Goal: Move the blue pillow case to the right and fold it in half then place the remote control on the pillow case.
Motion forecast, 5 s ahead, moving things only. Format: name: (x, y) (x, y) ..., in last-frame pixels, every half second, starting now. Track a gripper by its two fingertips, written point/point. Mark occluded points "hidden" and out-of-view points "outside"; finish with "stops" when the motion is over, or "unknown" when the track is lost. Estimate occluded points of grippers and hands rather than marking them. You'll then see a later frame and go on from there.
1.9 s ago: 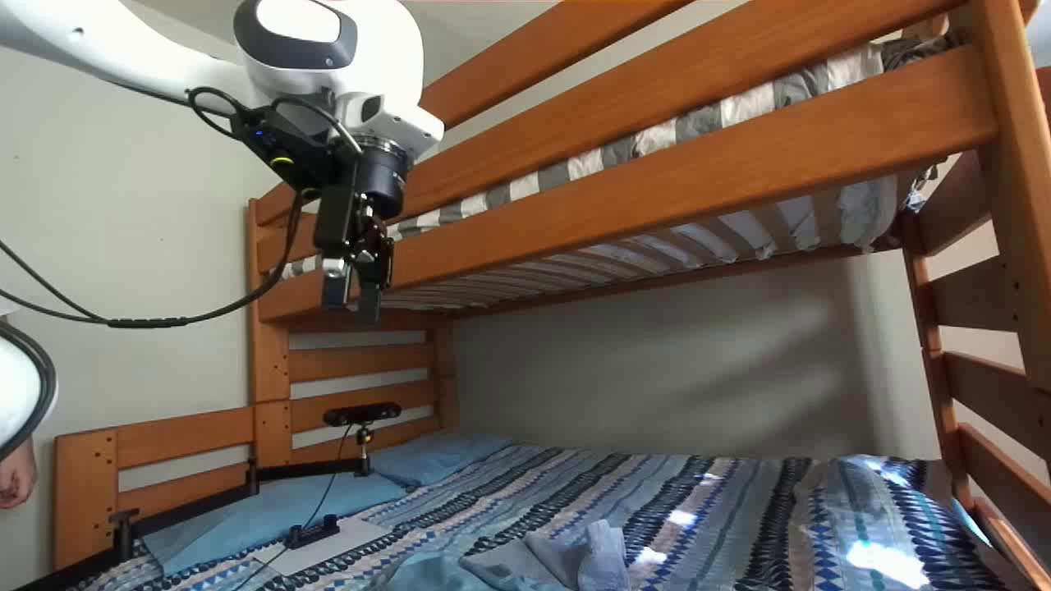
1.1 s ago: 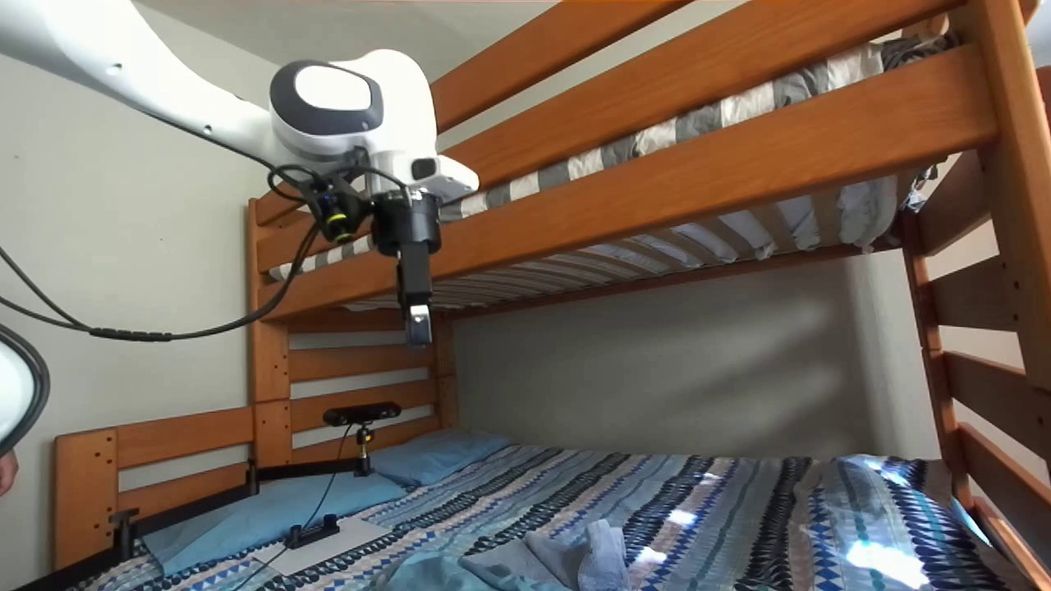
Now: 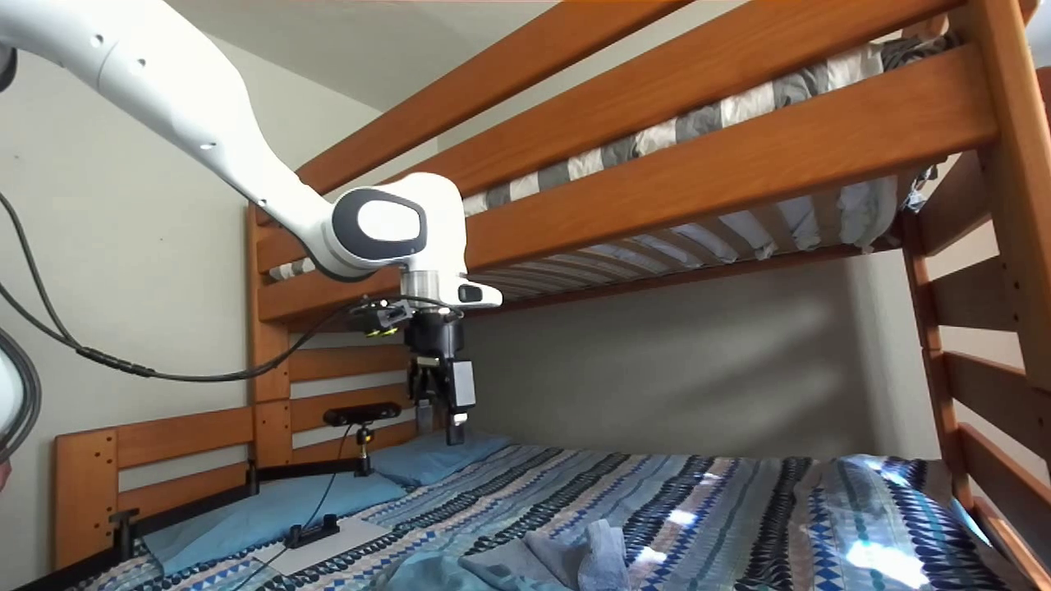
gripper: (456, 442)/(428, 433) (495, 499)/(458, 481) (501, 544)/(460, 520) (509, 556)/(466, 531) (517, 570)/(473, 544) outside/(488, 578) outside outside outside outside outside

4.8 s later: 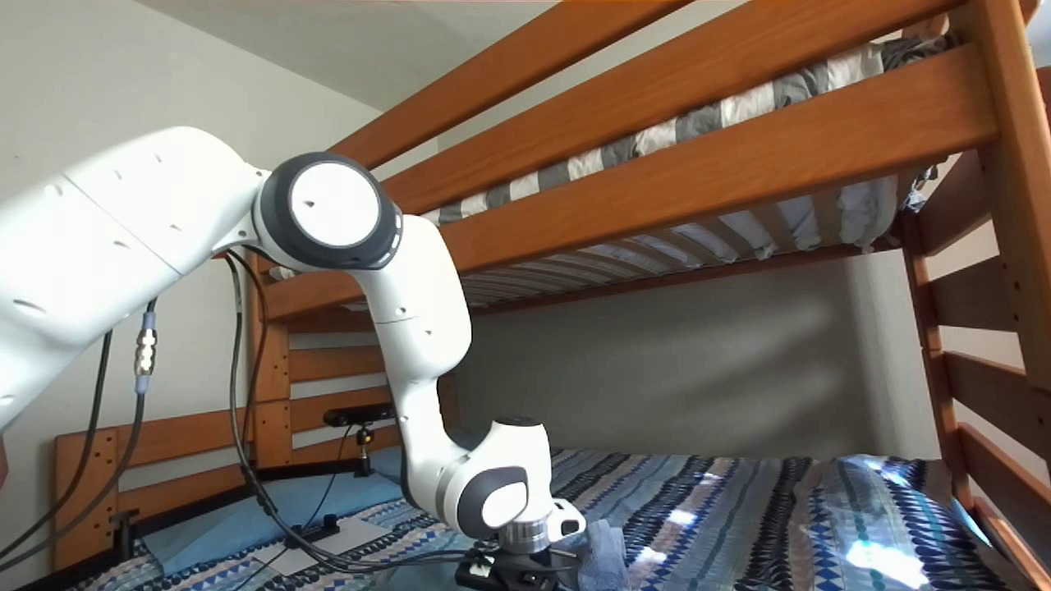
blue pillow case: (440, 578) (477, 578) (547, 556) (619, 533) (702, 503) (732, 501) (754, 504) (802, 505) (913, 514) (888, 548) (802, 557)
gripper: outside outside (576, 529)/(575, 529) (655, 473)/(653, 473) (709, 418)/(707, 418) (703, 408)/(702, 408) (706, 410)/(705, 411) (812, 406)/(810, 406) (919, 405)/(917, 406) (871, 528)/(869, 528) (756, 514)/(754, 513)

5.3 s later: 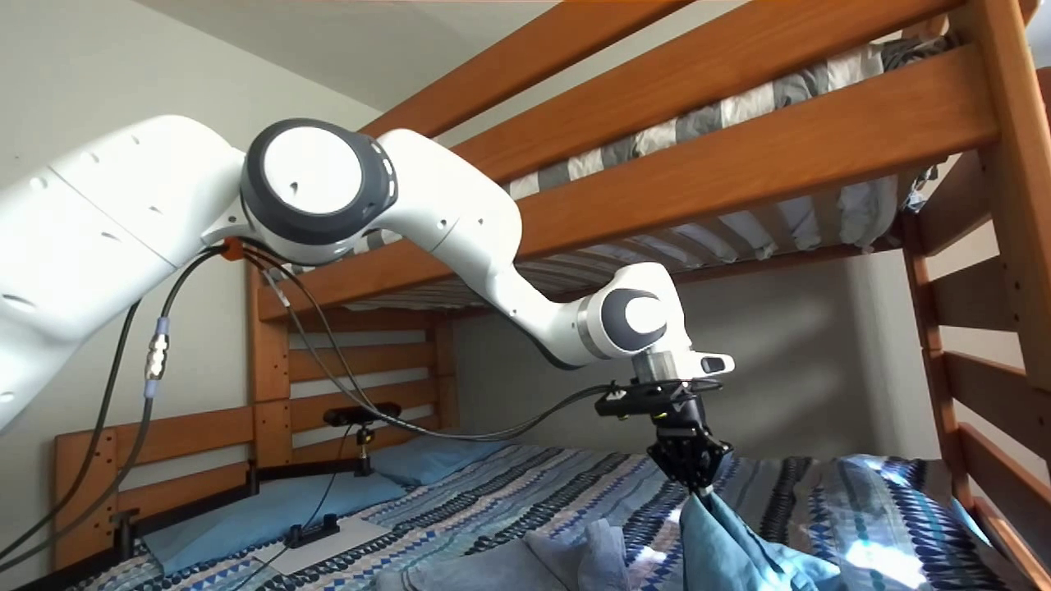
blue pillow case: (742, 555) (715, 563) (688, 573) (662, 584) hidden hidden hidden hidden hidden hidden hidden
gripper: (708, 513)/(706, 513) (677, 531)/(675, 531) (641, 556)/(640, 555) (651, 587)/(650, 587) outside (674, 549)/(641, 548) (705, 480)/(653, 486) (685, 491)/(635, 493) (609, 519)/(564, 506) (586, 570)/(542, 550) outside/(525, 582)

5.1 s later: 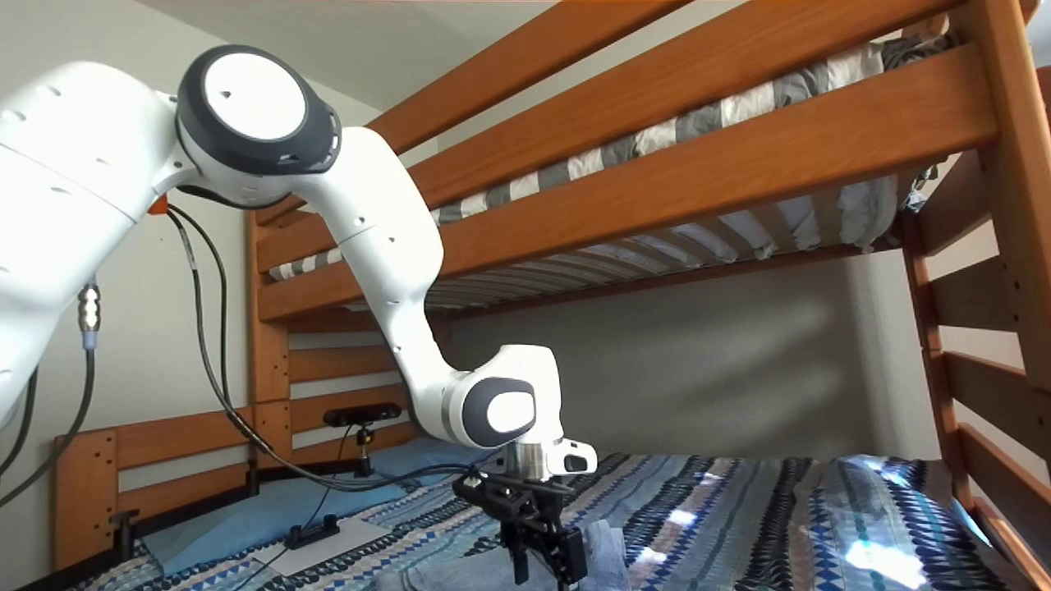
gripper: outside/(525, 581) outside/(478, 578) outside outside outside outside outside outside outside outside outside

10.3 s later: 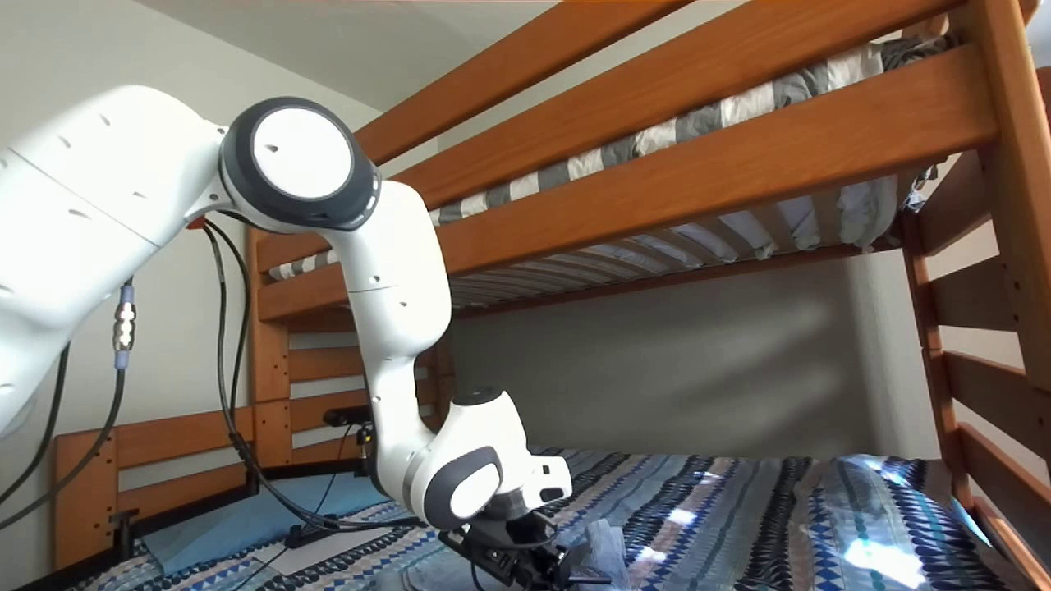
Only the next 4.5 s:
black remote control: (575, 581) (613, 550) (654, 554) (681, 578) hidden hidden hidden hidden hidden hidden
gripper: outside/(531, 579) (592, 563)/(566, 552) (637, 565)/(609, 554) outside/(623, 583) outside outside outside outside (584, 547)/(549, 532) (556, 512)/(530, 500)

